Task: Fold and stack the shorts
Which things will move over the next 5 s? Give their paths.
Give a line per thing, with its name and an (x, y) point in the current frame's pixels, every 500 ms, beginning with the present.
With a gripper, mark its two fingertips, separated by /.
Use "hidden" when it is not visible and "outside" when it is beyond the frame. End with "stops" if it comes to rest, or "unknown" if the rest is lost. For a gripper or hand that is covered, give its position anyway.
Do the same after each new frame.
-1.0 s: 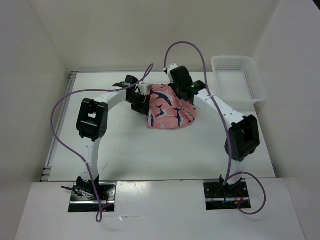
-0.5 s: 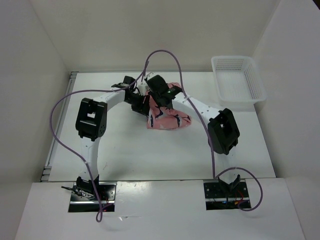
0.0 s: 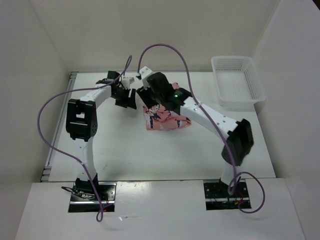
pink patterned shorts: (166, 107) (164, 107) (164, 107) (162, 107) (159, 115) (158, 116) (159, 116) (159, 115) stops
robot's left gripper: (128, 107)/(137, 108) (149, 106)/(159, 110) (153, 115)/(159, 118) (149, 112)/(149, 112) (141, 128)/(143, 128) (133, 103)/(143, 105) (138, 113)/(145, 114) (140, 102)/(141, 102) (136, 101)/(145, 103) (138, 104)/(147, 107) (143, 115)/(148, 117)
robot's right gripper: (146, 100)/(155, 92) (181, 120)/(188, 113) (180, 123)/(186, 115) (183, 119)/(183, 119) (179, 128)/(179, 128) (180, 134)/(183, 122) (178, 131)/(178, 130) (180, 133)/(180, 133) (177, 132)/(180, 122) (172, 93)/(180, 89) (171, 93)/(178, 92)

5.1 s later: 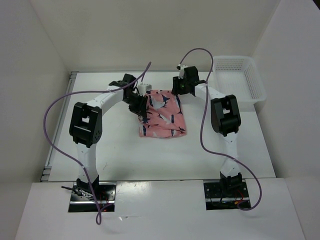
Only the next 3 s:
robot's left gripper: (144, 117)/(147, 117) (141, 128)/(142, 128) (135, 130)/(143, 132) (132, 102)/(142, 106) (131, 105)/(141, 108) (117, 80)/(131, 84) (83, 105)/(100, 105)
robot's right gripper: (172, 93)/(177, 92) (176, 93)/(176, 93) (165, 92)/(175, 90) (169, 90)/(180, 88) (178, 91)/(190, 87) (193, 89)/(207, 84) (216, 104)/(232, 100)

